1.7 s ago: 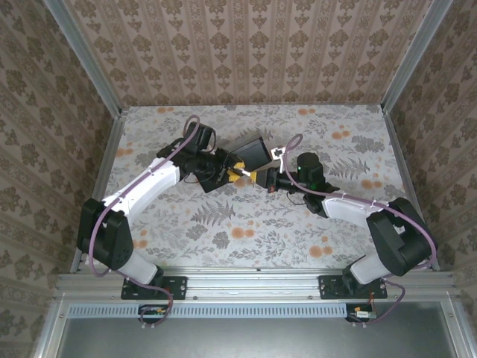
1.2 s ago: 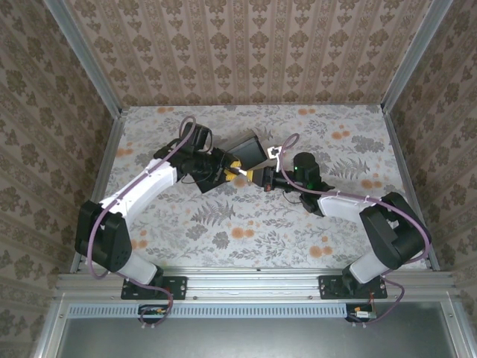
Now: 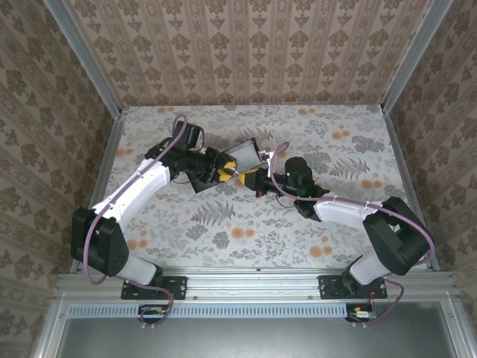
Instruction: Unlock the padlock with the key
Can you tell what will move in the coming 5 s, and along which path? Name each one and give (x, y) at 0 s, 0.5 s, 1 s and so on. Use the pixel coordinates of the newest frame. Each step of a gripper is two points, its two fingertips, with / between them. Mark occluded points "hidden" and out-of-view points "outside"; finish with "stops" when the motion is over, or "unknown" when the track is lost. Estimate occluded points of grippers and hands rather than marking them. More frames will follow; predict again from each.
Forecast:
black tin box with Starry Night lid: (226, 165) (223, 164) (220, 163) (218, 162) (213, 164) (211, 165) (214, 164) (221, 162) (229, 160) (235, 162) (235, 167)
small black padlock: (228, 171) (226, 170) (224, 168) (223, 167) (219, 163) (216, 158) (218, 153) (225, 150) (233, 147) (241, 149) (243, 151)
silver keys on a ring: (238, 175) (236, 174) (234, 172) (233, 171) (229, 169) (226, 165) (229, 161) (237, 157) (245, 152) (253, 151) (256, 152)
robot's left gripper: (232, 174)/(235, 168) (231, 173)/(234, 167) (225, 170)/(228, 164) (228, 170)/(231, 165) (224, 168)/(228, 161) (216, 162)/(222, 151) (174, 141)/(188, 137) (186, 135)/(197, 136) (208, 147)/(215, 150) (217, 152)/(225, 159) (238, 136)/(242, 152)
robot's right gripper: (239, 176)/(239, 176) (236, 174)/(236, 174) (231, 171)/(231, 171) (233, 170)/(233, 170) (226, 165)/(226, 165) (222, 161)/(222, 161) (226, 157)/(226, 157) (232, 152)/(232, 152) (240, 148)/(240, 148) (252, 147)/(252, 147) (253, 149)/(253, 149)

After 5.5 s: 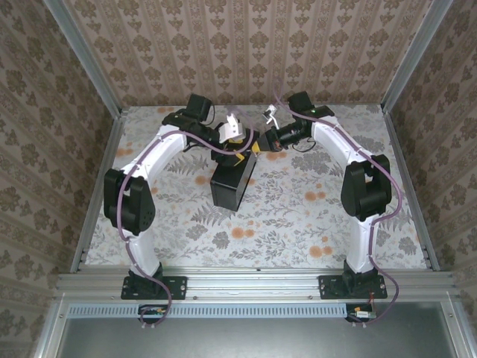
black tin box with Starry Night lid: (234, 168) (234, 169) (233, 170) (233, 171) (234, 173) (235, 175) (236, 176) (234, 178) (232, 179) stops
small black padlock: (243, 152) (243, 154) (243, 155) (241, 155) (241, 156) (241, 159) (241, 160) (239, 160) stops
silver keys on a ring: (256, 152) (255, 154) (255, 155) (254, 155) (253, 157) (252, 158) (252, 160) (250, 162) (248, 162) stops
robot's left gripper: (242, 143)/(243, 159) (247, 154)/(247, 161) (243, 150)/(243, 164) (242, 155)/(242, 161) (241, 156)/(242, 162) (244, 158)/(244, 164) (244, 160)/(245, 165) (243, 162)/(243, 167) stops
robot's right gripper: (253, 150)/(253, 150) (251, 152)/(251, 152) (251, 153)/(251, 153) (251, 153)/(251, 153) (244, 154)/(244, 154) (251, 150)/(255, 152) (257, 163)/(261, 157) (250, 163)/(252, 157) (249, 160)/(252, 153) (247, 162)/(249, 155) (247, 161)/(247, 160)

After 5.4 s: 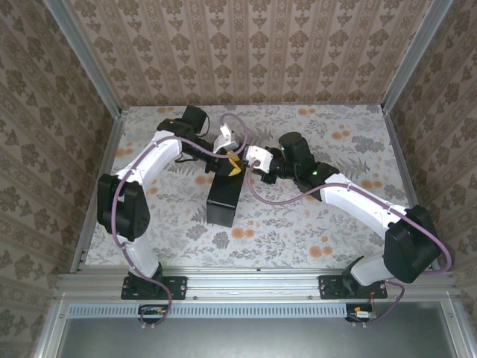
small black padlock: (236, 163) (238, 165) (239, 166) (237, 167) (235, 170) (236, 172) (233, 173) (234, 173) (236, 174) stops
silver keys on a ring: (246, 165) (248, 167) (248, 169) (247, 172) (246, 175) (246, 181) (244, 181) (244, 181) hidden hidden hidden
robot's left gripper: (240, 165)/(240, 170) (243, 167)/(243, 172) (245, 167)/(245, 172) (242, 170)/(242, 174) (242, 158)/(243, 168) (227, 135)/(232, 146) (205, 153)/(217, 156) (206, 160)/(218, 162) (211, 162)/(223, 162) (213, 161)/(224, 161) (215, 162)/(227, 161)
robot's right gripper: (247, 164)/(247, 162) (247, 167)/(247, 164) (249, 166)/(249, 165) (246, 169)/(246, 169) (244, 171)/(244, 171) (245, 173)/(250, 173) (235, 175)/(243, 175) (237, 174)/(239, 174) (241, 176)/(243, 176) (238, 174)/(243, 170) (233, 176)/(239, 169)

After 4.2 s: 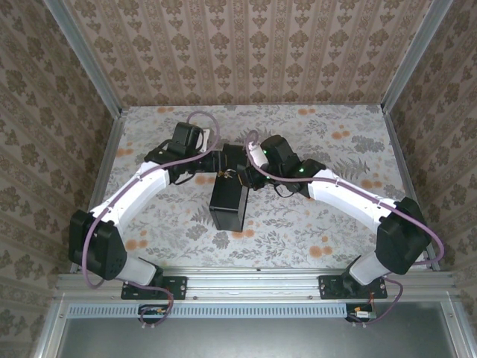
small black padlock: (236, 175) (238, 175) (238, 176) (236, 177) (236, 177) (237, 173) (238, 173) (237, 173) (236, 173) (237, 169) (248, 158)
robot's left gripper: (212, 162)/(223, 162) (215, 162)/(227, 161) (215, 161)/(226, 161) (212, 161)/(224, 160) (212, 161)/(224, 160) (212, 161)/(223, 160) (212, 161)/(223, 161) (211, 162)/(223, 161) (214, 164)/(223, 162) (219, 167)/(227, 165) (223, 169)/(231, 167)
robot's right gripper: (240, 177)/(244, 174) (233, 172)/(237, 168) (234, 180)/(242, 171) (233, 187)/(241, 175) (234, 184)/(241, 174) (239, 174)/(242, 169) (243, 173)/(247, 169) (242, 173)/(243, 172) (241, 174)/(242, 173) (241, 171)/(243, 171) (245, 155)/(246, 156)

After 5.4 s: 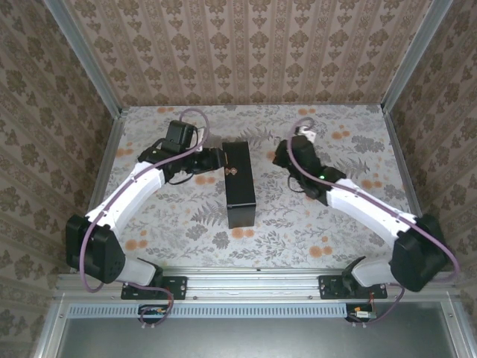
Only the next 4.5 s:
black tin box with Starry Night lid: (238, 183) (238, 183) (238, 183) (238, 183) (238, 183) (238, 183) (225, 170) (217, 162) stops
small black padlock: (280, 159) (285, 197) (286, 198) hidden hidden hidden hidden hidden (289, 198) (289, 198)
robot's left gripper: (213, 164)/(225, 161) (196, 159)/(208, 156) (185, 161)/(198, 157) (184, 162)/(197, 159) (184, 164)/(197, 161) (183, 164)/(196, 161) (183, 164)/(196, 160) (176, 159)/(190, 156) (149, 181)/(175, 181) (146, 174)/(171, 174)
robot's right gripper: (281, 147)/(282, 147) (279, 193)/(289, 195) (244, 167)/(269, 167) (232, 186)/(259, 184) (227, 184)/(254, 181) (227, 184)/(250, 183) (234, 163)/(248, 173) (228, 164)/(241, 174) (290, 153)/(316, 151) (316, 172)/(340, 172)

